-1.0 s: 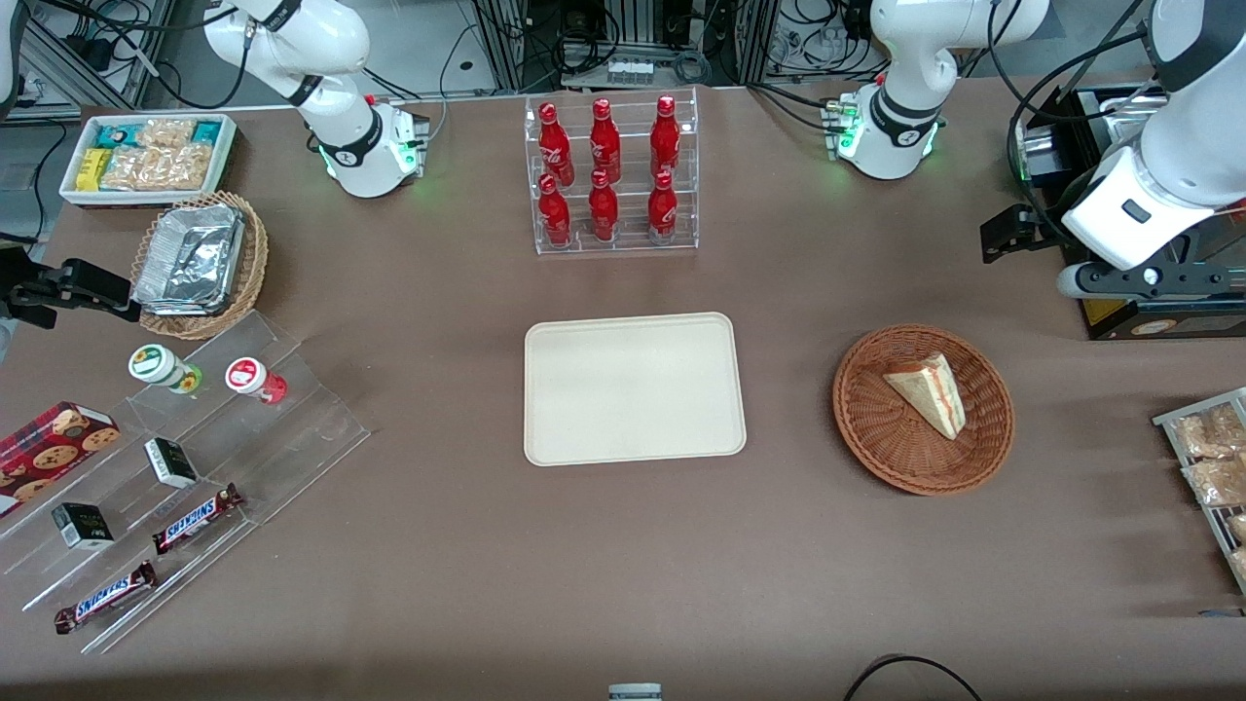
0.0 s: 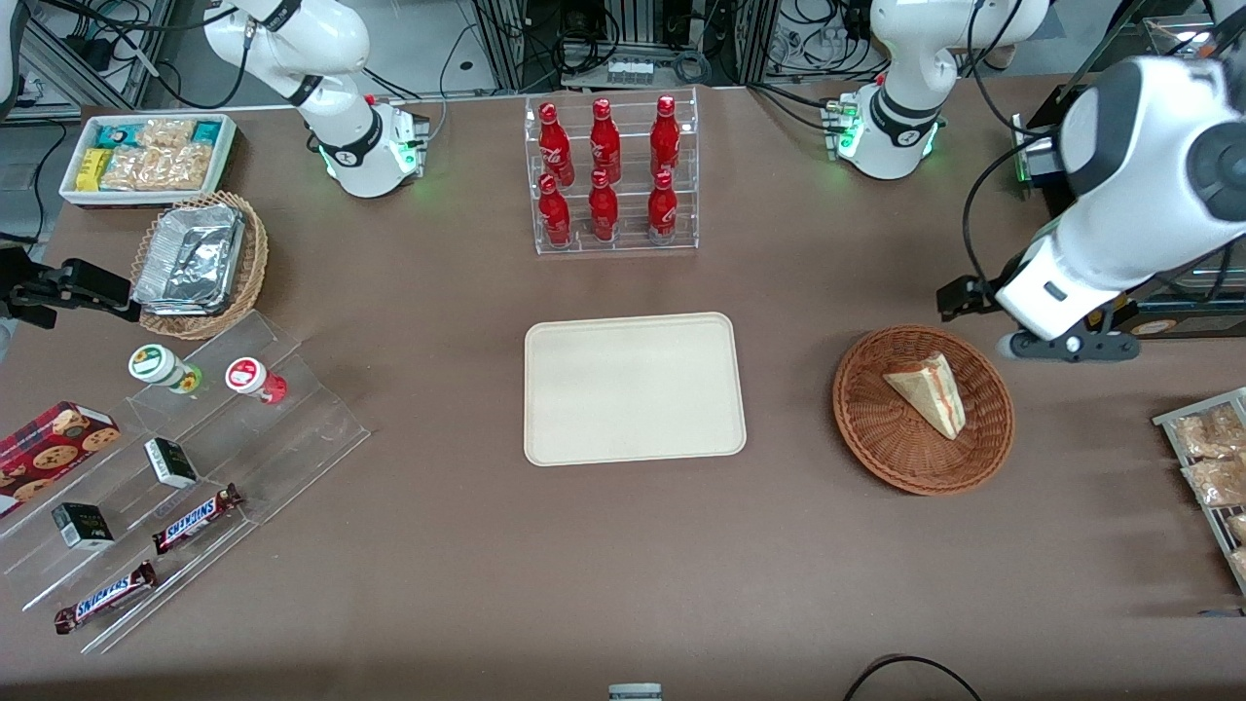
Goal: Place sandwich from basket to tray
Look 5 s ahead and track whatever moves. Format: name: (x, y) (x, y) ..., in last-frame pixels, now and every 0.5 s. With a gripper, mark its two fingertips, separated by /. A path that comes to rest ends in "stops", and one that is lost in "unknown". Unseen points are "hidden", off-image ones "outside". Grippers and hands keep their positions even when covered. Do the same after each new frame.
triangular sandwich: (931, 393) (931, 393) (931, 393) (931, 393) (931, 393) (931, 393) (931, 393) (923, 391) (872, 390) (784, 389) (693, 387)
gripper: (946, 316)/(1015, 317) (914, 353)/(974, 354) (929, 368)/(984, 354) (927, 378)/(972, 350) (920, 383)/(964, 355) (916, 390)/(957, 362) (922, 386)/(944, 367) (929, 375)/(938, 368) (885, 373)/(893, 369) (776, 359)/(785, 357) (684, 354)/(693, 354)

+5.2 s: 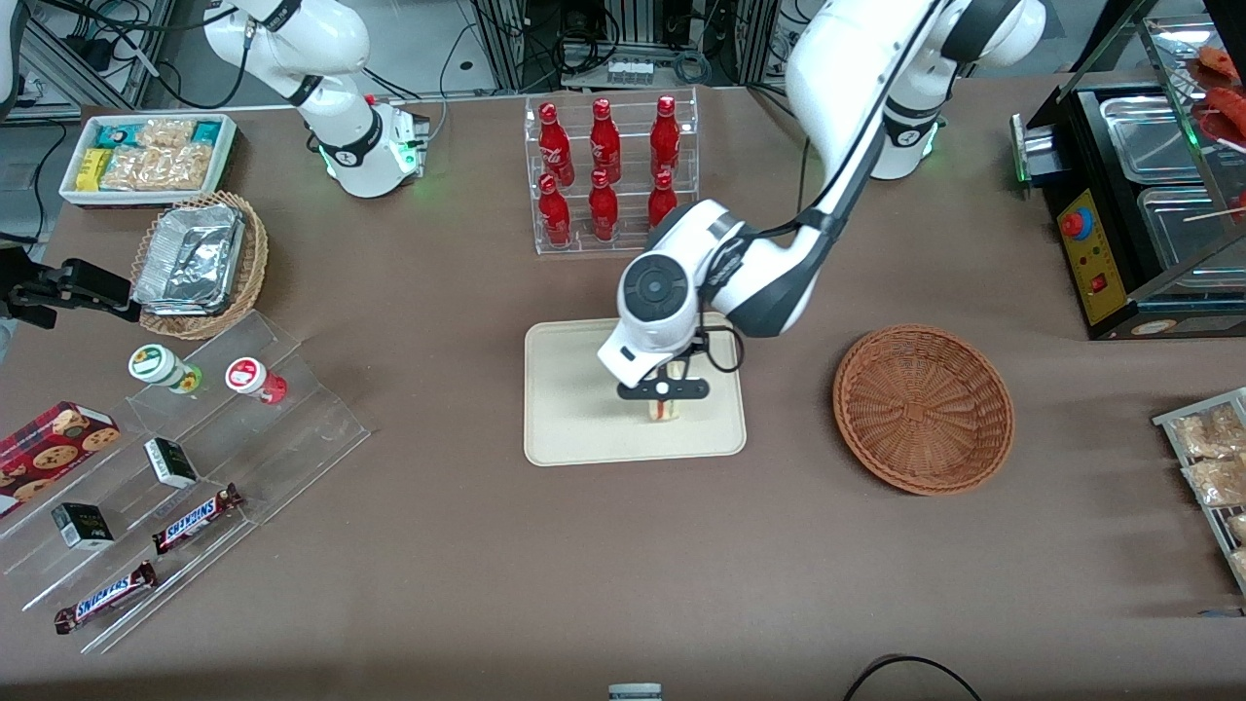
triangular sandwich: (664, 386) (639, 391) (633, 394) stops
gripper: (664, 355)/(672, 355) (640, 367)/(648, 367) (631, 373)/(640, 373) (628, 370)/(636, 369) (610, 372)/(652, 368) (602, 357)/(658, 352) (628, 346)/(690, 339) (705, 360)/(774, 354) (824, 358)/(896, 365) (901, 324)/(976, 330) (959, 285)/(1032, 293)

